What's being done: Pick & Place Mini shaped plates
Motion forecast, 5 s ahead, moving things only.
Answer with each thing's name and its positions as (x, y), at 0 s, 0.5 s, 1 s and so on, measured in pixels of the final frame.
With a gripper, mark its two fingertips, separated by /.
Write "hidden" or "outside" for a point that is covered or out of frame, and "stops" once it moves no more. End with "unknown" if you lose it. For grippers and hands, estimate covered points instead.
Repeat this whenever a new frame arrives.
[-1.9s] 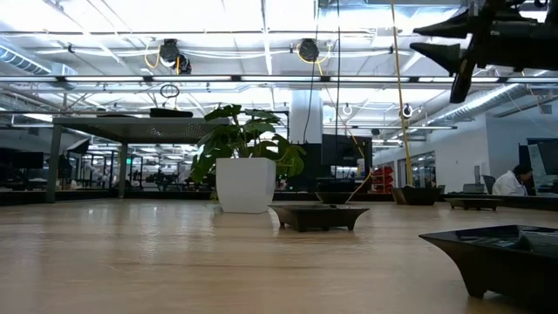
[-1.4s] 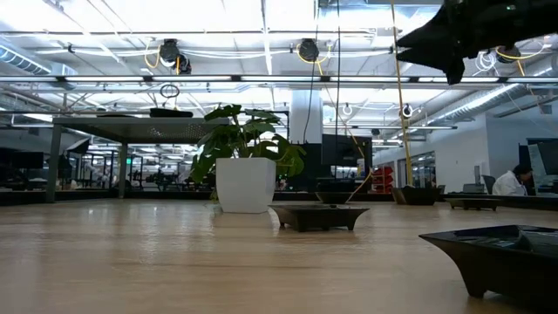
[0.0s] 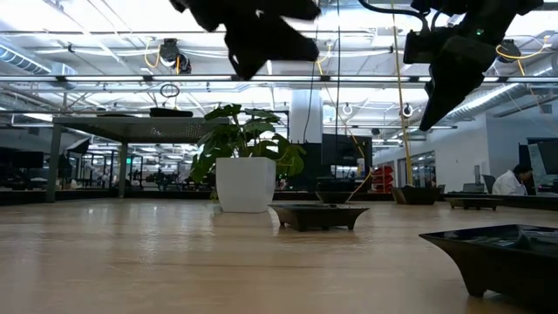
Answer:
black square footed plate: (318, 217) (317, 217) (316, 217) (317, 218) (337, 173) (330, 87) (255, 39) (232, 83) (220, 106) (218, 115) hidden
robot's left gripper: (317, 55)/(313, 18) (333, 157)/(329, 160) (336, 202)/(344, 208) (301, 223)/(305, 232) (330, 196)/(330, 197) (348, 19)/(348, 19) (262, 26)/(262, 26) (234, 81)/(234, 81) (222, 96)/(222, 96) (223, 112)/(222, 112) (221, 111)/(221, 111)
robot's right gripper: (423, 122)/(422, 126) (424, 123)/(422, 126) (423, 123)/(421, 126) (419, 121)/(418, 124) (417, 119)/(415, 123) (412, 116)/(411, 120) (390, 100)/(390, 106) (377, 92)/(379, 99) stops

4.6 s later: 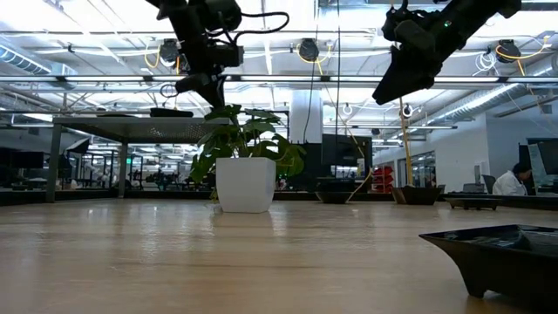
black square footed plate: (473, 203) (473, 203) (473, 203) (473, 203) (473, 203) (473, 203) (473, 203) (473, 203) (473, 203) (466, 200) (396, 175)
robot's left gripper: (224, 112)/(224, 112) (221, 111)/(221, 111) (220, 109)/(219, 111) (221, 102)/(218, 109) (254, 74)/(256, 81) outside outside outside outside outside outside
robot's right gripper: (375, 96)/(379, 100) (375, 95)/(379, 100) (375, 95)/(379, 100) (375, 95)/(379, 100) (389, 113)/(398, 118) (427, 144)/(434, 145) (453, 171)/(464, 168) (448, 194)/(460, 188) (453, 200)/(462, 196) (464, 201)/(464, 201) (395, 164)/(395, 164)

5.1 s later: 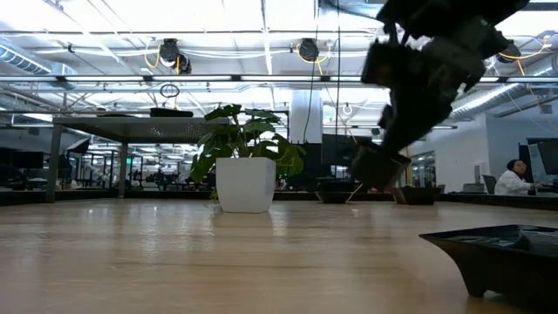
black square footed plate: (378, 168) (325, 181) (287, 208) (280, 214) stops
black faceted deep dish: (416, 195) (416, 195) (416, 195) (416, 195) (416, 195) (416, 195) (416, 195) (405, 195) (370, 169) (343, 164) (347, 182)
robot's right gripper: (380, 153)/(380, 153) (343, 158)/(343, 158) (308, 172)/(304, 171) (334, 89)/(327, 90) (380, 125)/(384, 124) (389, 164)/(399, 163) (391, 191)/(402, 189) (395, 193)/(396, 193) (375, 158)/(375, 158) (366, 155)/(366, 155) (368, 167)/(367, 167)

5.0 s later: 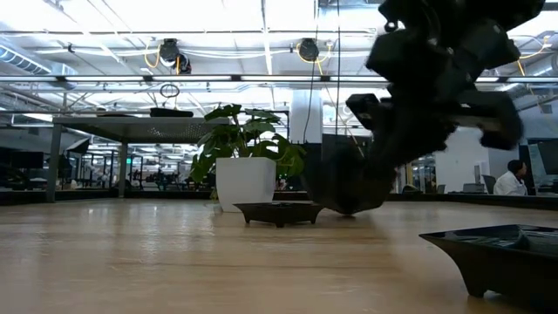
black square footed plate: (280, 214) (280, 214) (280, 214) (280, 214) (280, 214) (276, 212) (265, 214) (264, 214) (262, 215) (260, 215) (300, 178)
black faceted deep dish: (347, 182) (346, 201) stops
robot's left gripper: outside outside outside (293, 148)/(278, 151) (259, 187)/(236, 199) (265, 192)/(242, 202) (275, 187)/(250, 197) (281, 175)/(262, 183) (266, 219)/(252, 233) (265, 222)/(257, 230) (307, 178)/(307, 178)
robot's right gripper: (368, 167)/(367, 167) (359, 117)/(347, 120) (379, 17)/(373, 27) (402, 29)/(398, 37) (402, 31)/(399, 39) (398, 36)/(398, 43) (399, 43)/(399, 48) (395, 56)/(394, 61) (394, 55)/(394, 61) (393, 53)/(393, 59) (399, 35)/(399, 43)

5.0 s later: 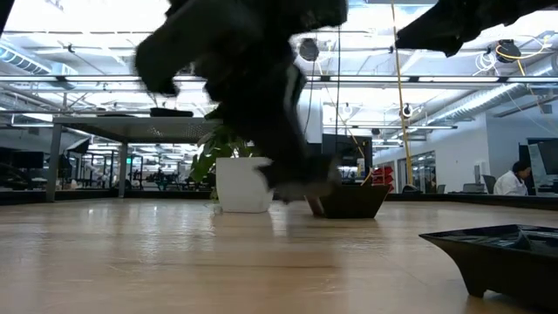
black square footed plate: (300, 178) (347, 58) (267, 28) (235, 70) (222, 92) (222, 105) (221, 109) (220, 113) (220, 114) (220, 114) hidden
robot's left gripper: (307, 178)/(307, 178) (357, 56)/(357, 55) (280, 24)/(280, 24) (237, 68)/(237, 68) (222, 91)/(222, 91) (221, 103)/(221, 103) (228, 101)/(228, 101) (220, 114)/(219, 115) (221, 114)/(220, 115) (221, 114)/(220, 115) (225, 112)/(222, 114)
robot's right gripper: (399, 35)/(399, 43) (414, 13)/(413, 23) stops

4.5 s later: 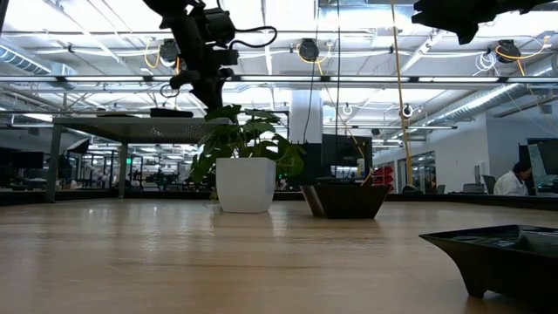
black faceted deep dish: (346, 201) (346, 201) (346, 201) (346, 201) (346, 201) (346, 201) (349, 200) (353, 200) (350, 181) (318, 89) (274, 26)
robot's left gripper: (221, 114)/(220, 115) (225, 112)/(222, 114) (223, 112)/(218, 115) (242, 99)/(239, 102) (276, 75)/(275, 75) (311, 78)/(314, 76) (352, 131)/(362, 127) (362, 187)/(376, 194) (383, 191)/(384, 191) (397, 25)/(397, 25) (286, 15)/(286, 15)

